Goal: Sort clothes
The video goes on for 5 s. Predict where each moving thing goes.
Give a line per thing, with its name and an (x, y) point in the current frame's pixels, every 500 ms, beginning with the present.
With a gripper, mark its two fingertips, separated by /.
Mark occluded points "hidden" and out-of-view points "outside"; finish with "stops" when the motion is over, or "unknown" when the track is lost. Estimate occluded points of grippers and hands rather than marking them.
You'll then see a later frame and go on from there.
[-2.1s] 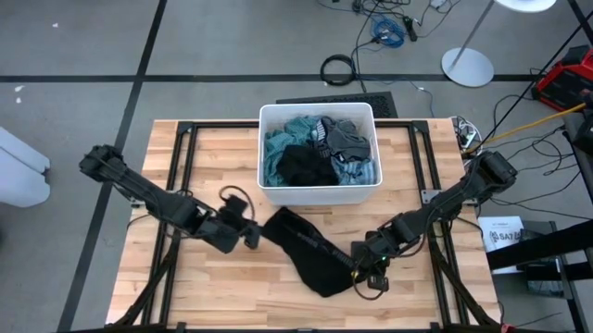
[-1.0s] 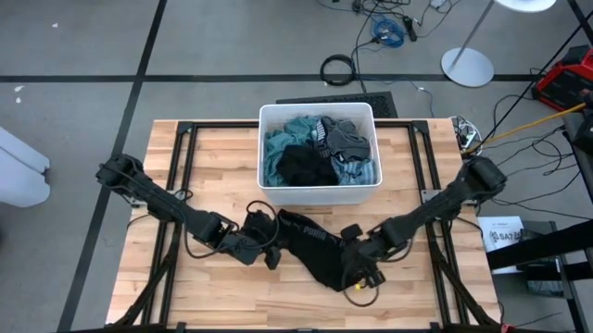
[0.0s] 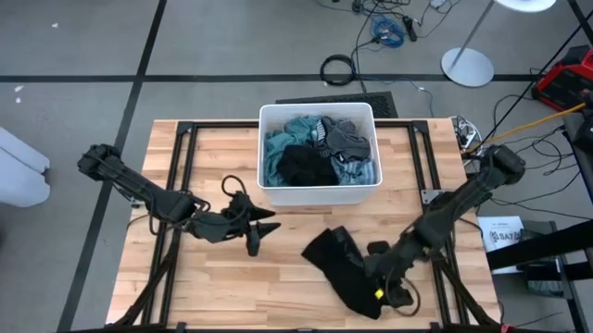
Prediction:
black underwear: (345, 271) (337, 265) (337, 260) (337, 261) (337, 261) (337, 261) (339, 262) (340, 263) (338, 255) (333, 202) (325, 164)
robot's right gripper: (376, 292)/(376, 292) (340, 252)/(340, 252) (328, 238)/(328, 238) (321, 246)/(320, 238) (331, 258)/(325, 245) (340, 264)/(329, 244) (341, 264)/(334, 249) (339, 261)/(338, 259) (341, 256)/(340, 254) (334, 203)/(334, 201) (320, 137)/(320, 136)

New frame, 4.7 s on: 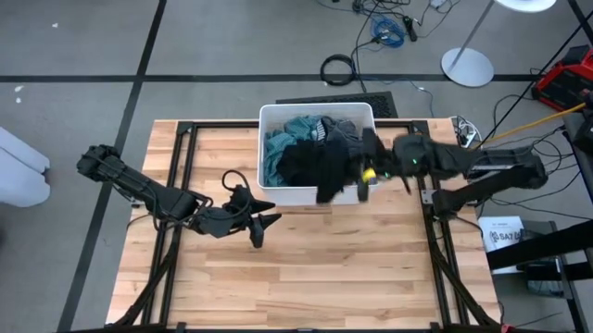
black underwear: (332, 170) (321, 160) (310, 149) stops
robot's left gripper: (276, 205)/(281, 216) (275, 202)/(281, 211) (275, 202)/(281, 211) (275, 203)/(281, 213) (275, 204)/(281, 213) (275, 202)/(282, 212) (281, 193)/(287, 204) (257, 165)/(262, 177) (224, 152)/(230, 162) (222, 164)/(228, 171) (237, 178)/(238, 185)
robot's right gripper: (330, 168)/(331, 166) (309, 127)/(309, 126) (306, 146)/(307, 145) (306, 153)/(311, 147) (308, 143)/(315, 134) (323, 137)/(330, 128) (342, 161)/(345, 149) (368, 172)/(369, 160) (387, 177)/(385, 169) (391, 174)/(390, 167) (383, 184)/(380, 179)

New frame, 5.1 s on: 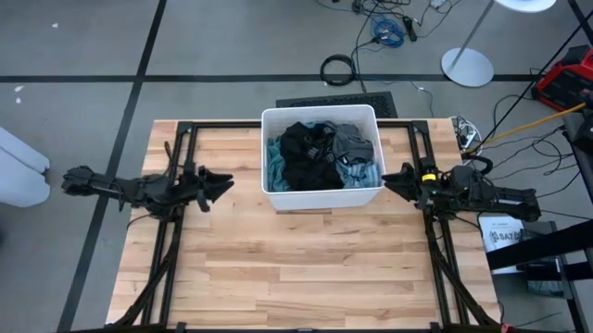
robot's left gripper: (235, 178)/(236, 184) (228, 175)/(227, 181) (234, 188)/(233, 195) (234, 187)/(234, 198) stops
robot's right gripper: (383, 184)/(380, 178) (383, 186)/(380, 179) (382, 188)/(380, 180) (384, 208)/(379, 196) (386, 200)/(381, 189) (378, 215)/(373, 204) (375, 220)/(370, 209) stops

